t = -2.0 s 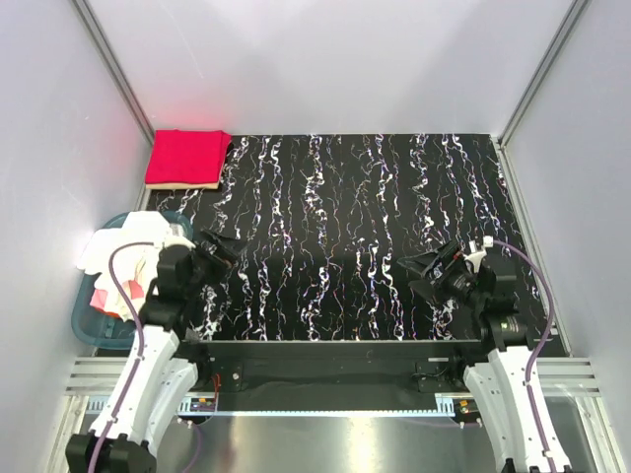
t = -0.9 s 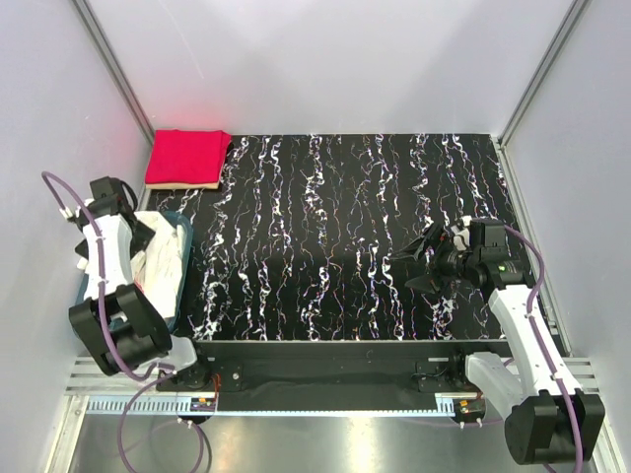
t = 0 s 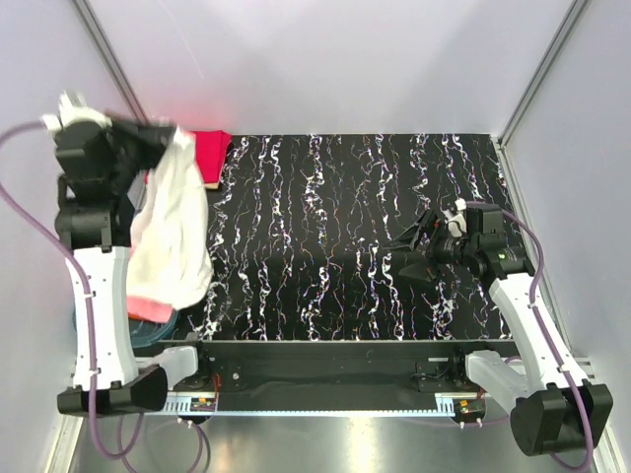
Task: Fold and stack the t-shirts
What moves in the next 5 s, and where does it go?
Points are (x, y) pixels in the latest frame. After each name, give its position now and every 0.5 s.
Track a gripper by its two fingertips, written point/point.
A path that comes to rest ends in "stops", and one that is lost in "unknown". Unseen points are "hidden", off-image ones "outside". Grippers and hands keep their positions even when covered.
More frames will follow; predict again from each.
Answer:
white t-shirt with robot arm print: (170, 229) (305, 144) (356, 231) (353, 232) (350, 232) (345, 232) (340, 232) (342, 218) (351, 211) (357, 271) (359, 268)
robot's left gripper: (170, 125)/(170, 125) (254, 71)/(254, 71) (271, 283)/(271, 283) (266, 273)/(277, 268) (260, 270)/(274, 266) (255, 241)/(255, 241) (232, 228)/(232, 228) (237, 124)/(237, 124) (248, 219)/(249, 218) (257, 245)/(274, 241) (277, 247)/(294, 244)
robot's right gripper: (385, 246)/(399, 270) (386, 240)/(401, 262) (381, 274)/(398, 291) (391, 274)/(410, 289) (392, 277)/(400, 283) (414, 239)/(414, 239) (459, 233)/(459, 233) (459, 140)/(459, 140) (465, 232)/(465, 232) (452, 244)/(452, 244) (460, 256)/(470, 260)

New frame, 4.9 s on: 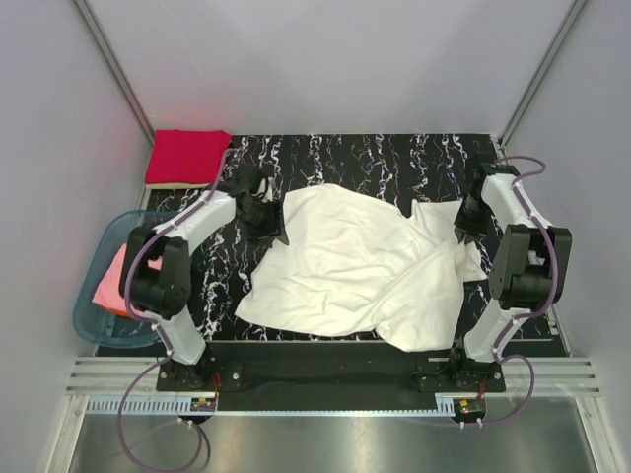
white t-shirt with robot arm print: (359, 268) (359, 268) (359, 268) (346, 246) (339, 221) stops
robot's left gripper: (273, 246)/(288, 243) (276, 250)/(293, 247) (283, 247)/(298, 240) (273, 233)/(285, 224) (258, 216)/(271, 209) (249, 257)/(264, 251) (255, 273)/(268, 267) (259, 262)/(272, 256) (260, 264)/(273, 258) (258, 256)/(271, 250) (253, 262)/(266, 256)
robot's right gripper: (460, 241)/(464, 243) (451, 233)/(477, 248) (421, 235)/(422, 235) (397, 204)/(398, 205) (388, 184)/(402, 191) (410, 229)/(436, 242) (425, 260)/(437, 270) (423, 273)/(433, 283) (427, 275)/(428, 276) (403, 219)/(413, 232) (427, 266)/(439, 280)

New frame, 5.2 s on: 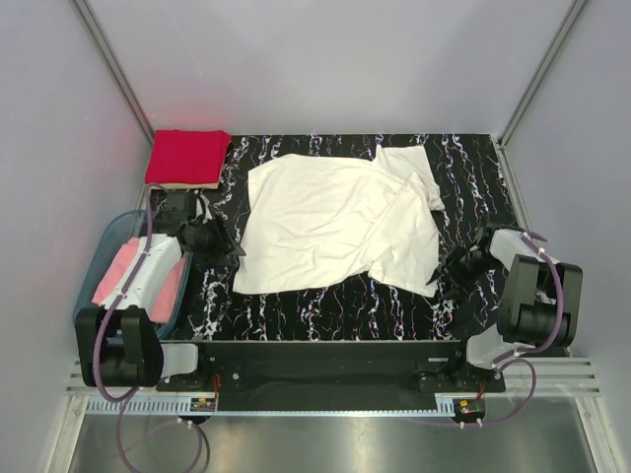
white t-shirt with robot arm print: (338, 220) (338, 220) (338, 220) (338, 220) (338, 220) (338, 220) (338, 220) (338, 219) (339, 212) (350, 185) (374, 164)
robot's left gripper: (232, 262)/(245, 254) (218, 268)/(231, 259) (217, 273)/(230, 263) (218, 283)/(233, 271) (225, 289)/(237, 279) (229, 292)/(239, 283) (237, 288)/(240, 285) (231, 280)/(231, 280) (224, 250)/(224, 250) (211, 162)/(211, 162) (199, 101)/(199, 101)
robot's right gripper: (428, 283)/(440, 297) (429, 290)/(437, 301) (429, 290)/(434, 297) (433, 285)/(433, 285) (437, 279)/(437, 279) (437, 278)/(437, 278) (437, 278)/(437, 278) (437, 276)/(437, 276) (445, 252)/(445, 252) (485, 156)/(485, 156) (573, 76)/(573, 76)

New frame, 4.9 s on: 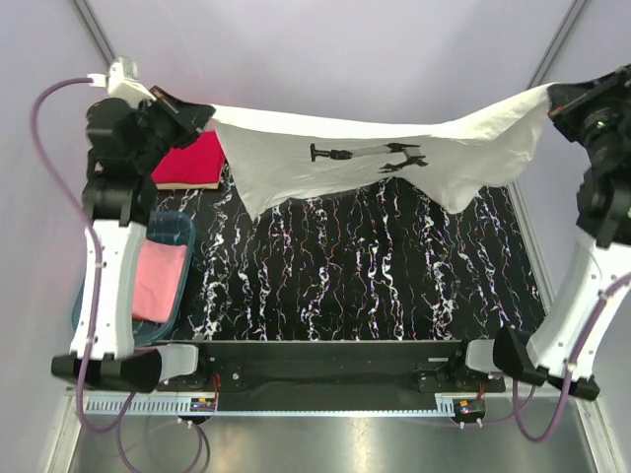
white t-shirt with robot arm print: (375, 156) (372, 216) (368, 259) (356, 237) (360, 234) (359, 240) (357, 243) stops
robot's left gripper: (207, 107)/(207, 107) (115, 77)/(115, 77) (206, 98)/(206, 98) (262, 150)/(262, 150) (263, 149)/(263, 149) (259, 169)/(259, 169) (256, 171)/(256, 171) (257, 179)/(257, 179) (256, 183)/(256, 183) (248, 184)/(248, 184) (248, 180)/(248, 180)
robot's right gripper: (555, 83)/(555, 83) outside (538, 110)/(538, 110) (479, 143)/(479, 143) (471, 156)/(471, 156) (466, 187)/(466, 187) (456, 212)/(456, 212) (465, 215)/(465, 215) (460, 231)/(460, 231) (464, 223)/(464, 223) (462, 229)/(462, 229)

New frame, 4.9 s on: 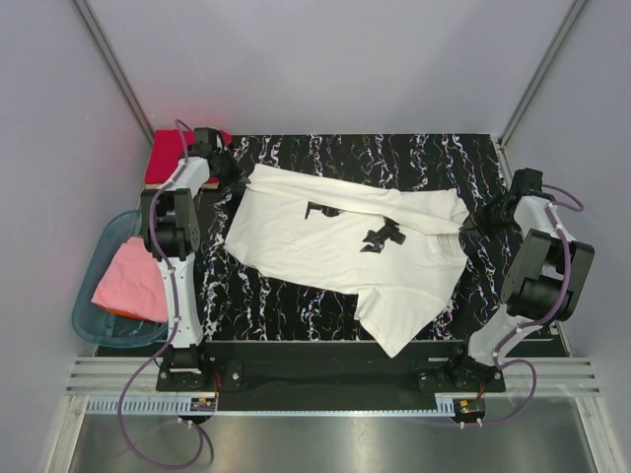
robot's left gripper: (248, 182)/(248, 182) (248, 181)/(248, 181) (244, 186)/(247, 183) (244, 175)/(250, 171) (267, 180)/(270, 177) (281, 192)/(287, 188) (287, 218)/(294, 214) (285, 244)/(289, 242) (282, 248)/(286, 247) (279, 253)/(283, 252) (281, 255)/(285, 254)
robot's right gripper: (462, 229)/(462, 229) (466, 222)/(466, 222) (458, 239)/(459, 241) (460, 209)/(468, 224) (457, 185)/(465, 200) (452, 203)/(465, 224) (432, 229)/(444, 240) (424, 246)/(427, 248) (425, 213)/(430, 217) (418, 197)/(433, 209) (408, 211)/(420, 223)

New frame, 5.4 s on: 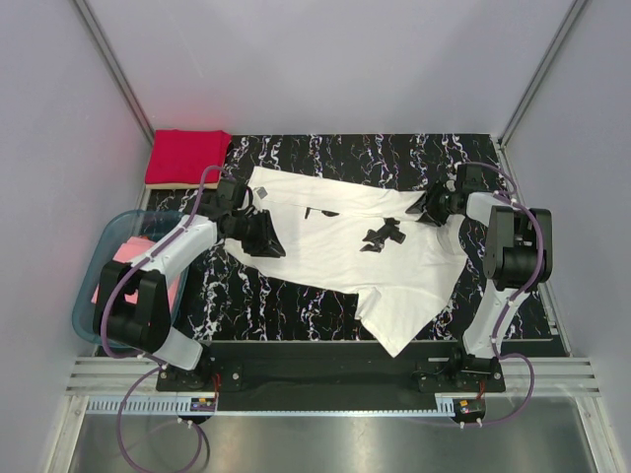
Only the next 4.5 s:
robot's left gripper: (280, 255)/(285, 254) (281, 253)/(286, 252) (287, 250)/(296, 246) (336, 234)/(347, 229) (380, 241)/(390, 234) (384, 235)/(395, 227) (389, 234)/(399, 226) (393, 233)/(398, 229) stops
robot's right gripper: (407, 211)/(416, 219) (407, 218)/(407, 218) (406, 228)/(406, 228) (404, 223)/(410, 240) (446, 217)/(455, 231) (444, 219)/(454, 232) (442, 219)/(450, 230) (442, 216)/(449, 226) (441, 217)/(446, 223) (441, 225)/(443, 227)

